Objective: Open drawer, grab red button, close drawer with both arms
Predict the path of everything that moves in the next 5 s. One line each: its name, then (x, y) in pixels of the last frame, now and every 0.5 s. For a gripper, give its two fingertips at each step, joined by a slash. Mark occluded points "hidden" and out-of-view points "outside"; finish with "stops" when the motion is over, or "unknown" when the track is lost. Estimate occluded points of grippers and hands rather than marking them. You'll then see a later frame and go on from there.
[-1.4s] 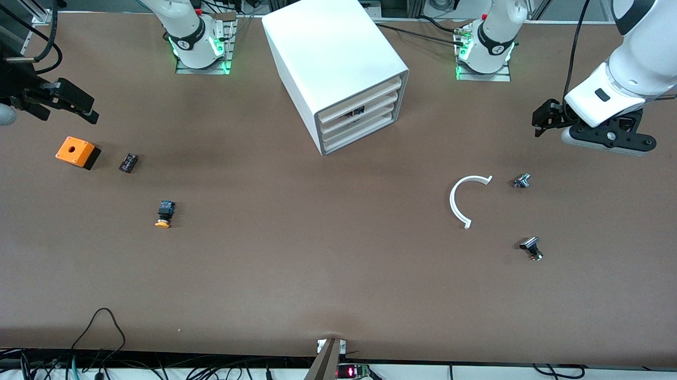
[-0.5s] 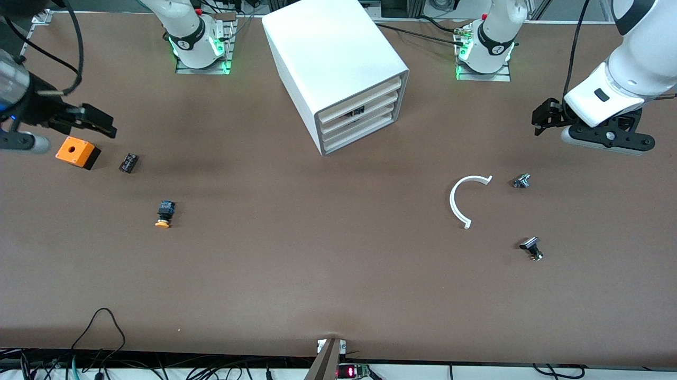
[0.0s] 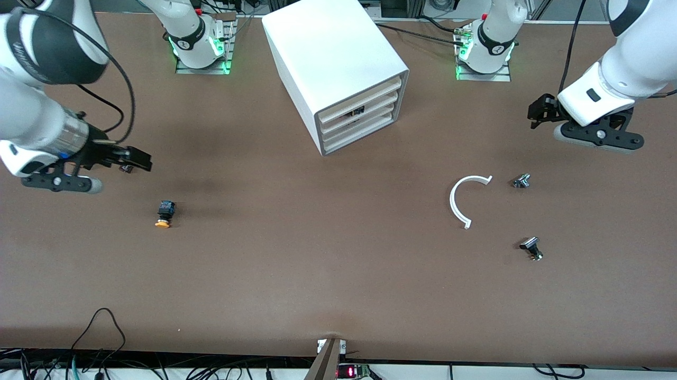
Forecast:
white drawer: (348, 90) (348, 90) (348, 90) (348, 90) (348, 90) (348, 90) (350, 92) (353, 97) (364, 116) (371, 131) (371, 132)
red push button: (353, 112) (353, 112) (353, 112) (353, 112) (353, 112) (353, 112) (354, 115) (356, 119) (368, 138) (375, 154) (376, 154)
robot's left gripper: (532, 125)/(574, 133) (488, 117)/(521, 133) (441, 129)/(462, 146) (405, 137)/(412, 154) (383, 122)/(385, 135) (374, 107)/(375, 118) (371, 105)/(371, 108) (377, 113)/(377, 116) (392, 136)/(393, 138) (397, 151)/(397, 155) (419, 158)/(423, 170)
robot's right gripper: (113, 164)/(149, 168) (170, 173)/(203, 180) (202, 170)/(234, 179) (224, 166)/(255, 178) (246, 166)/(275, 181) (257, 165)/(286, 180) (262, 164)/(290, 181) (265, 164)/(293, 183) (289, 165)/(314, 188) (313, 164)/(336, 188) (343, 157)/(363, 181)

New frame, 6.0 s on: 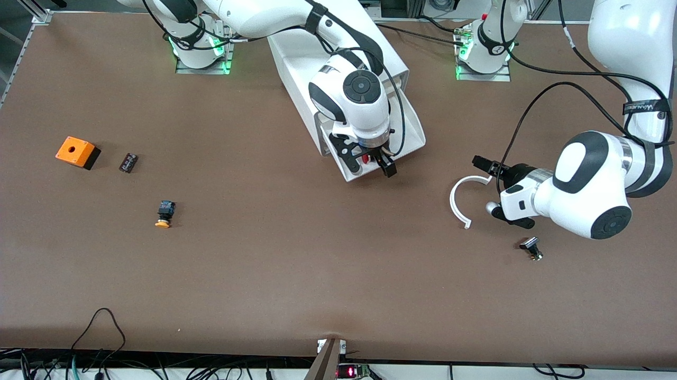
red push button: (376, 155) (370, 159) (364, 163) (348, 170) (287, 193) (227, 217) (202, 223) (203, 217) (207, 216) stops
robot's left gripper: (475, 159)/(500, 170) (508, 161)/(540, 171) (515, 163)/(548, 173) (525, 169)/(560, 178) (521, 169)/(557, 176) (518, 168)/(554, 174) (516, 174)/(551, 180) (489, 193)/(521, 193) (439, 200)/(466, 189) (386, 181)/(412, 167) (368, 170)/(394, 158)
robot's right gripper: (371, 150)/(387, 173) (378, 155)/(385, 165) (381, 149)/(388, 159) (351, 168)/(361, 177) (258, 200)/(272, 205) (206, 221)/(221, 220) (196, 226)/(209, 223) (198, 217)/(209, 215) (190, 219)/(213, 215) (158, 226)/(191, 221) (107, 189)/(145, 185)

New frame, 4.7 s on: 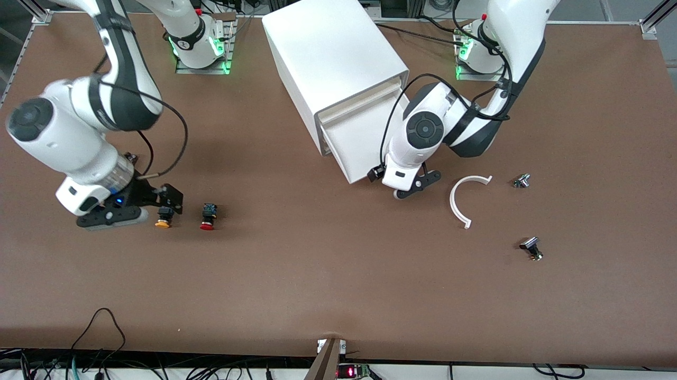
white drawer: (373, 134) (362, 114) (350, 93) stops
robot's left gripper: (376, 176)/(401, 163) (361, 163)/(387, 151) (348, 142)/(374, 132) (344, 131)/(371, 123) (348, 138)/(375, 131) (406, 175)/(439, 171) (476, 181)/(515, 185) (555, 162)/(599, 167) (552, 156)/(595, 161) (554, 152)/(597, 156) (555, 151)/(598, 155)
robot's right gripper: (143, 217)/(178, 211) (88, 166)/(127, 163) (73, 127)/(115, 128) (64, 112)/(108, 114) (62, 114)/(106, 115) (60, 119)/(104, 120) stops

